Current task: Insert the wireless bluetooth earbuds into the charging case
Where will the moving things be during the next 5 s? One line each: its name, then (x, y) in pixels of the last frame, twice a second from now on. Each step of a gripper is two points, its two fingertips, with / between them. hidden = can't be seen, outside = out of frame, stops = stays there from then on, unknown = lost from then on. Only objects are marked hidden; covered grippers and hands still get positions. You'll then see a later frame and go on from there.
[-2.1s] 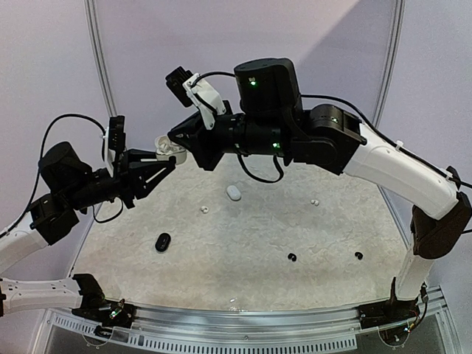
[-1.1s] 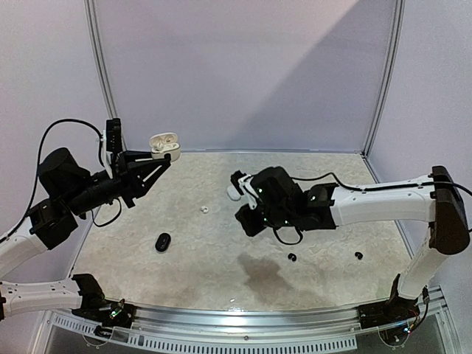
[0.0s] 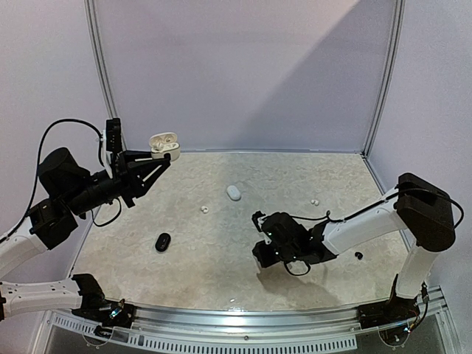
cream charging case with display: (165, 148) (165, 148) (165, 148) (165, 148) (165, 148) (165, 148) (165, 148) (165, 148) (167, 150) (161, 155) (159, 157)
cream stemmed earbud: hidden (263, 258) (262, 258) hidden hidden hidden hidden hidden hidden (199, 97) (168, 131)
robot's left gripper: (165, 155)/(168, 160) (165, 155)/(168, 160) (165, 155)/(168, 160) (165, 155)/(168, 160) (165, 155)/(168, 160) (166, 155)/(168, 161) (165, 155)/(168, 161) (165, 155)/(168, 161) (167, 157)/(169, 164) (164, 160)/(161, 170) (163, 161)/(160, 173)
robot's right gripper: (254, 251)/(258, 249) (263, 253)/(269, 249) (240, 240)/(256, 232) (251, 255)/(262, 247) (257, 256)/(265, 250) (264, 257)/(270, 253) (264, 256)/(270, 253) (263, 256)/(268, 254) (237, 187)/(242, 185) (208, 69)/(210, 64) (161, 139)/(161, 129)

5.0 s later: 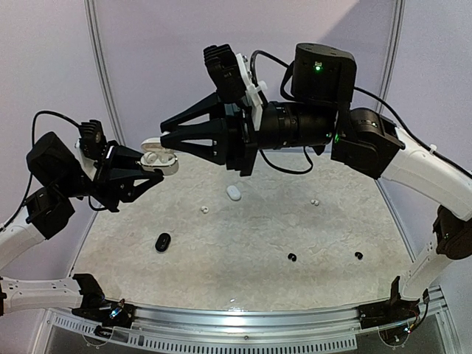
cream charging case with display: (159, 157) (160, 159) (161, 159) (163, 160) (165, 162) (165, 163) (166, 163) (166, 162) (166, 160) (167, 159) (171, 163)
cream stemmed earbud: (165, 134) (160, 150) (163, 150) (167, 150) (169, 154) (170, 155) (171, 156) (172, 156) (172, 157) (173, 159) (176, 162)
robot's left gripper: (163, 161)/(161, 173) (165, 163)/(163, 175) (164, 163)/(162, 175) (166, 165)/(164, 177) (167, 167)/(165, 179) (168, 169)/(166, 180) (168, 169)/(166, 181) (168, 168)/(166, 179) (168, 166)/(166, 177) (169, 164)/(167, 175) (172, 168)/(173, 179)
robot's right gripper: (161, 141)/(161, 130) (156, 157)/(156, 147) (157, 153)/(158, 142) (163, 158)/(163, 147) (164, 161)/(164, 150) (165, 162)/(165, 151) (166, 164)/(166, 150) (166, 165)/(166, 149) (166, 170)/(166, 146) (165, 173)/(165, 145) (167, 113)/(181, 92)

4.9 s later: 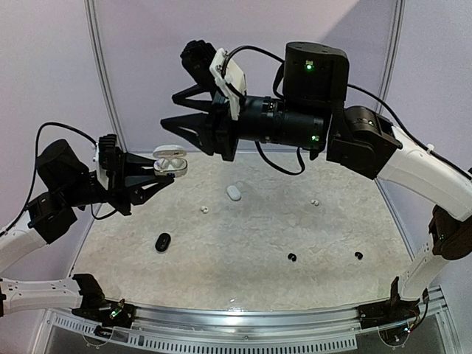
cream charging case with display: (170, 161) (175, 177) (175, 170) (171, 153) (171, 152) (170, 151) (172, 149) (172, 148) (176, 148) hidden hidden
robot's left gripper: (172, 166)/(172, 177) (175, 174)/(176, 186) (175, 171)/(175, 180) (172, 158)/(172, 163) (172, 157)/(173, 162) (172, 157)/(172, 161) (173, 156)/(173, 160) (173, 154)/(173, 158) (158, 137)/(168, 155) (142, 153)/(163, 162) (134, 161)/(157, 165)
robot's right gripper: (163, 123)/(174, 99) (158, 150)/(169, 130) (174, 156)/(189, 134) (207, 177)/(214, 135) (175, 178)/(174, 134) (172, 168)/(171, 135) (172, 161)/(171, 131) (172, 157)/(171, 134) (189, 155)/(193, 134) (290, 181)/(301, 175) (302, 222)/(313, 218)

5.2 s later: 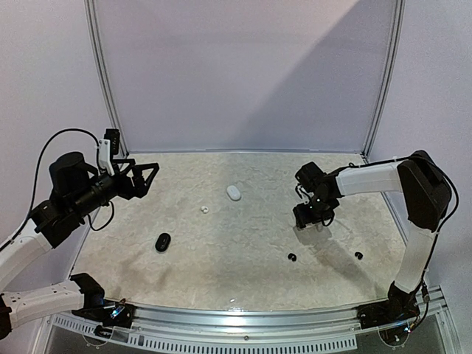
white oval charging case: (234, 192) (234, 192) hidden hidden hidden hidden (172, 159) (170, 163) (169, 173) stops
robot's left gripper: (134, 162)/(157, 166) (134, 163)/(158, 167) (132, 161)/(156, 165) (132, 161)/(156, 164) (141, 163)/(158, 168) (157, 151)/(163, 163) (163, 157)/(164, 161) (160, 160)/(161, 164) (162, 172)/(161, 181) stops
robot's right gripper: (298, 224)/(316, 218) (260, 175)/(283, 166) (226, 191)/(246, 183) (229, 196)/(238, 192) (228, 187)/(236, 179) (181, 167)/(184, 148) (170, 169)/(170, 150) (168, 178)/(173, 130) (186, 178)/(187, 148) (180, 185)/(181, 166) (179, 179)/(179, 171)

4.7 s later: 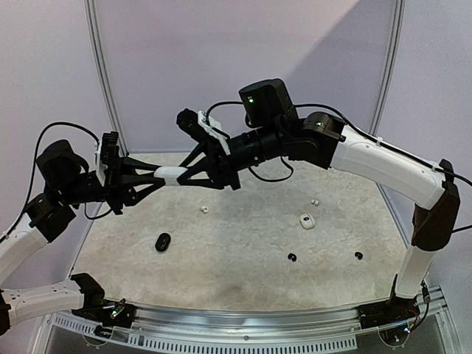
robot's left gripper: (164, 172)/(163, 181) (165, 170)/(164, 188) (168, 176)/(168, 185) (168, 174)/(168, 184) (168, 176)/(168, 187) (170, 183)/(169, 194) (170, 178)/(170, 187) (167, 171)/(169, 177) stops
robot's right gripper: (180, 181)/(180, 171) (179, 179)/(179, 171) (177, 181)/(177, 172) (176, 182)/(177, 163) (173, 179)/(176, 160) (174, 174)/(178, 156) (181, 174)/(185, 154) (203, 125)/(213, 116) (311, 156)/(319, 156) (319, 192)/(326, 191) (318, 199)/(323, 199)

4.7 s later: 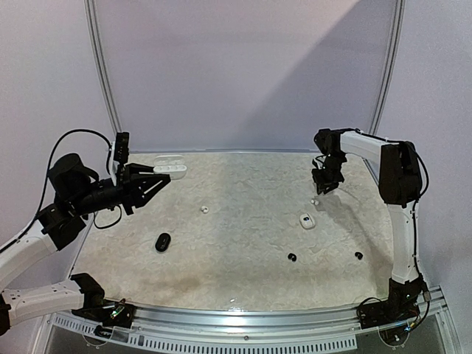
white clip earbud: (315, 202) (315, 202) (314, 204) (310, 209) (309, 211) hidden hidden (257, 250) hidden hidden hidden
robot's right gripper: (319, 193)/(324, 192) (317, 200)/(322, 199) (316, 202)/(319, 202) (311, 204)/(314, 204) (307, 210)/(310, 210) (307, 195)/(309, 195) (265, 206)/(266, 205) (254, 247)/(255, 246) (252, 250)/(257, 246) stops

